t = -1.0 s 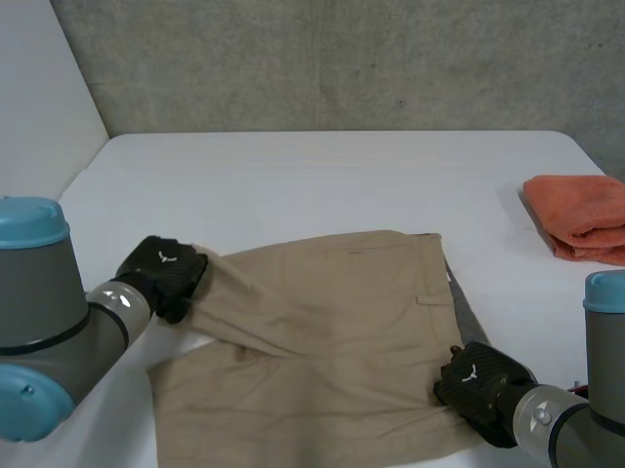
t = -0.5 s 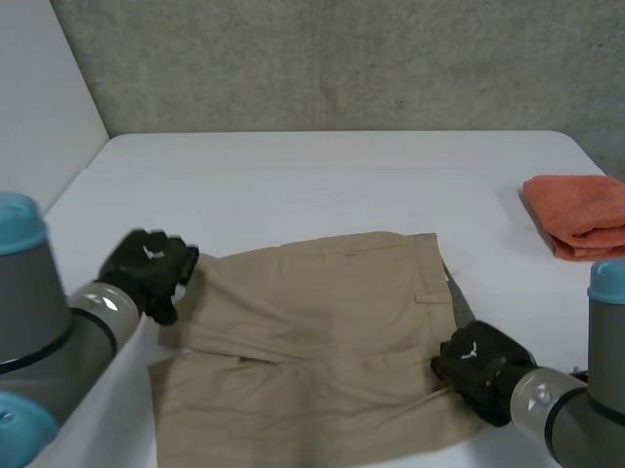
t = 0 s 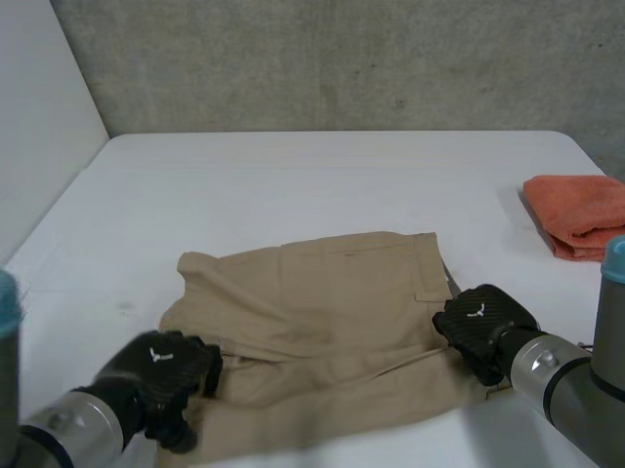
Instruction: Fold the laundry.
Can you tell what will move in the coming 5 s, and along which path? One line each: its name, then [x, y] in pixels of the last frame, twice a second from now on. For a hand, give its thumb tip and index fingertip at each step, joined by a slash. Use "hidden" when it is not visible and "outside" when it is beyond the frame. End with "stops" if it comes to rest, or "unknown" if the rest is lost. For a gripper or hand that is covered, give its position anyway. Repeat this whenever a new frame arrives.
khaki shorts: [318, 338] [320, 344] [323, 322] [314, 286] [308, 276] [309, 279] [358, 293] [386, 300] [361, 317] [353, 321] [352, 325]
left robot hand: [189, 444]/[219, 357] [197, 432]/[224, 377] [198, 333]/[223, 282] [204, 242]/[219, 197] [209, 229]/[227, 154] [222, 270]/[243, 172] [229, 294]/[249, 197] [222, 288]/[242, 190] [249, 250]/[271, 147] [326, 349]/[352, 262] [308, 332]/[346, 238]
right robot hand: [459, 353]/[436, 321] [473, 386]/[453, 360] [465, 317]/[441, 288] [424, 245]/[404, 212] [436, 253]/[409, 192] [454, 300]/[425, 238] [524, 297]/[507, 259] [438, 256]/[410, 212] [386, 283]/[336, 199] [426, 330]/[393, 253] [436, 318]/[400, 241]

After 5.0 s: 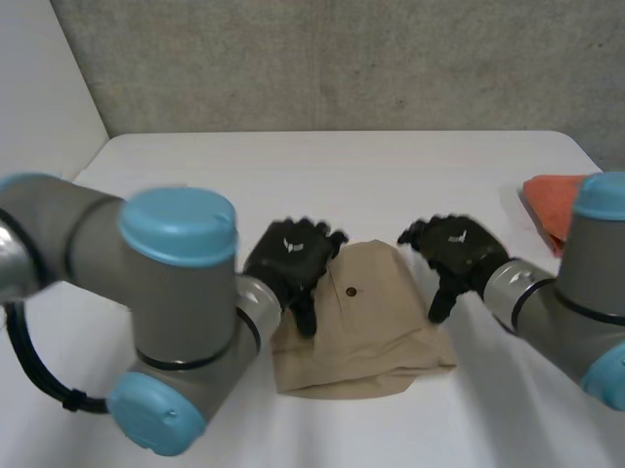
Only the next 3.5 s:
khaki shorts: [352, 325] [352, 325] [352, 315] [353, 304] [389, 279] [478, 231] [536, 212] [594, 192]
left robot hand: [308, 332]/[346, 238] [294, 279]/[345, 165] [294, 280]/[345, 167] [295, 282]/[345, 169] [294, 282]/[345, 170] [293, 282]/[343, 170] [300, 289]/[349, 176] [308, 295]/[355, 182]
right robot hand: [436, 318]/[400, 241] [407, 373]/[366, 279] [396, 358]/[359, 280] [384, 343]/[352, 282] [413, 303]/[387, 257] [505, 228]/[486, 193] outside outside

